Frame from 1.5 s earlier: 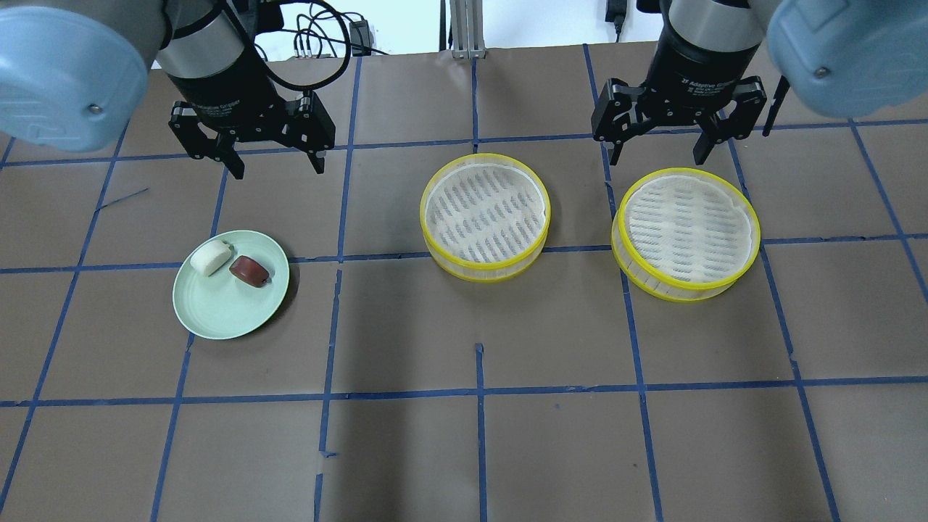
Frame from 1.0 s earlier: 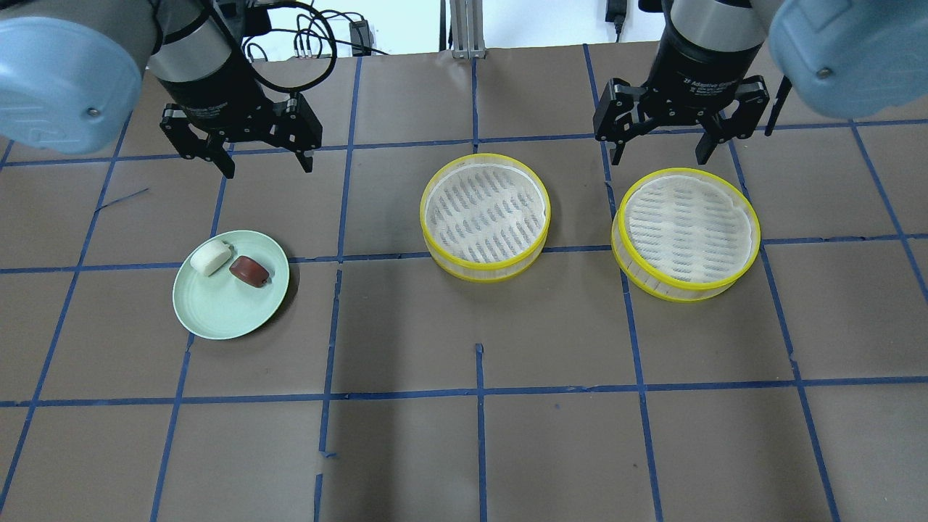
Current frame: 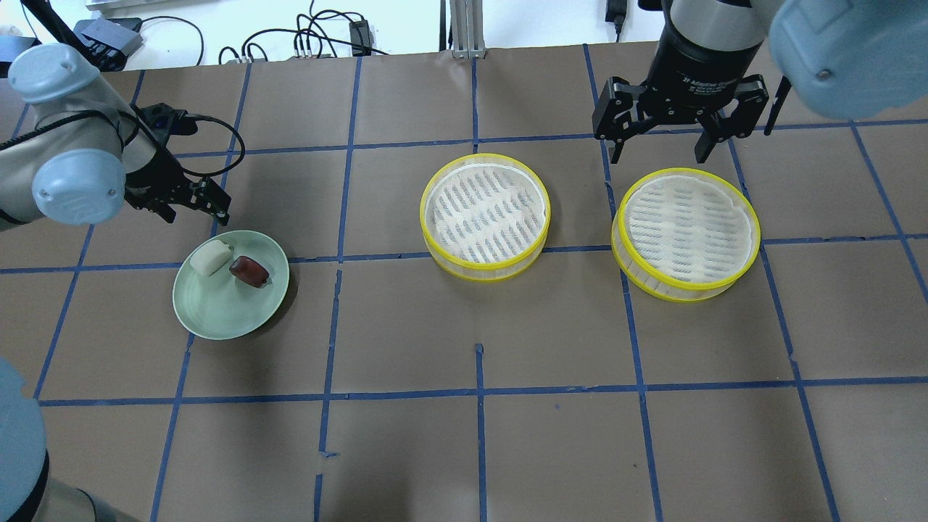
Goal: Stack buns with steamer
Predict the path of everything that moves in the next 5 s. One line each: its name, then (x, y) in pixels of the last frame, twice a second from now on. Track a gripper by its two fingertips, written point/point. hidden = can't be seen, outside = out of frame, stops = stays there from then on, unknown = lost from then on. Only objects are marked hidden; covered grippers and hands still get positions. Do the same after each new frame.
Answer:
white bun: (210, 257) (206, 252) (203, 247) (199, 242) (279, 219) (359, 196) (427, 179) (456, 181) (450, 193) stops
robot's left gripper: (176, 220)/(225, 222) (190, 245)/(235, 248) (200, 257)/(215, 258) (198, 241)/(201, 241) (236, 195)/(240, 195) (346, 176)/(349, 175) (431, 173)/(434, 171) (461, 179)/(468, 175) (444, 186)/(480, 169) (324, 181)/(378, 168) (251, 191)/(306, 184)
robot's right gripper: (616, 158)/(695, 159) (615, 158)/(693, 159) (615, 158)/(693, 159) (614, 159)/(692, 159) (614, 159)/(692, 160) (616, 160)/(694, 161) (646, 178)/(724, 177) (712, 195)/(786, 198) (748, 210)/(815, 212) (743, 224)/(802, 223) (733, 231)/(780, 229)

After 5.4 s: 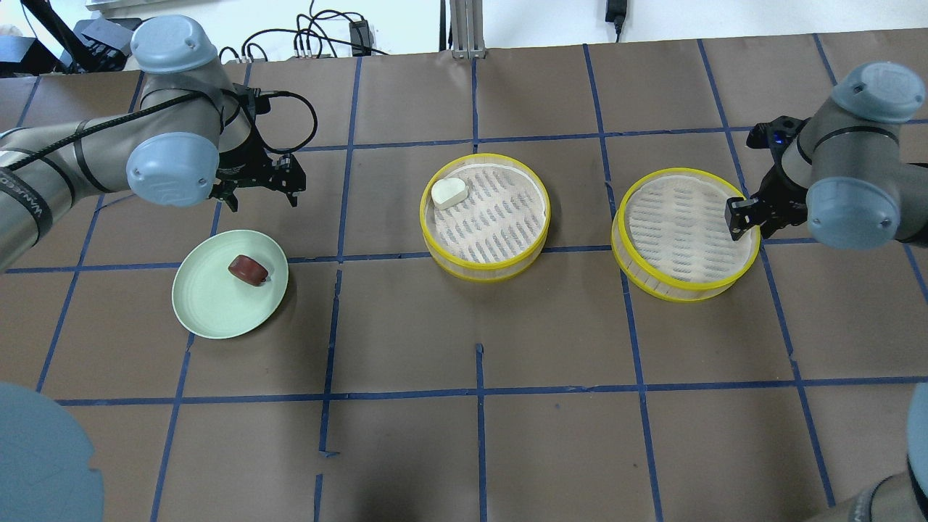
brown bun: (248, 270) (248, 270) (248, 270) (248, 270) (248, 270) (248, 270) (245, 259) (241, 245) (238, 236) stops
yellow-rimmed steamer basket: (686, 233) (688, 232) (694, 214) (627, 181) (534, 188) (504, 195) (495, 194) (489, 192) stops
robot's left gripper: (240, 208)/(294, 203) (225, 214)/(279, 211) (226, 221)/(279, 220) (217, 246)/(266, 243) (221, 261)/(268, 255) (229, 265)/(276, 259) (240, 266)/(269, 262) (243, 247)/(249, 247) (233, 229)/(238, 228) stops
robot's right gripper: (733, 235)/(764, 233) (746, 233)/(752, 232) (769, 204)/(774, 204) (714, 175)/(720, 176) (607, 187)/(613, 187) (573, 197)/(579, 198) (565, 193)/(570, 194) (557, 196)/(562, 196) stops

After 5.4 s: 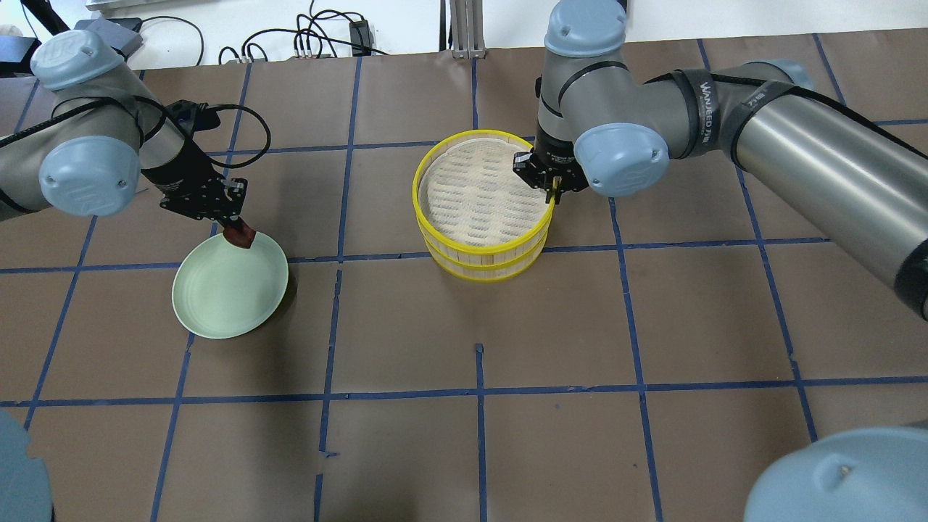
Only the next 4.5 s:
brown bun: (236, 232) (236, 232) (242, 230) (298, 210) (355, 191) (408, 183) (457, 195) (483, 207) stops
robot's left gripper: (235, 228)/(239, 228) (234, 228)/(239, 227) (234, 229)/(239, 228) (239, 215)/(243, 214) (297, 164)/(302, 163) (431, 180)/(436, 179) (480, 193)/(488, 190) (467, 189)/(507, 177) (416, 161)/(474, 144) (263, 151)/(332, 143)
robot's right gripper: (551, 199)/(556, 199) (550, 197)/(556, 197) (547, 196)/(558, 197) (544, 188)/(573, 190) (606, 171)/(663, 174) (648, 178)/(725, 183) (647, 174)/(724, 179) (646, 170)/(723, 176) (643, 164)/(720, 169) (638, 155)/(714, 160)

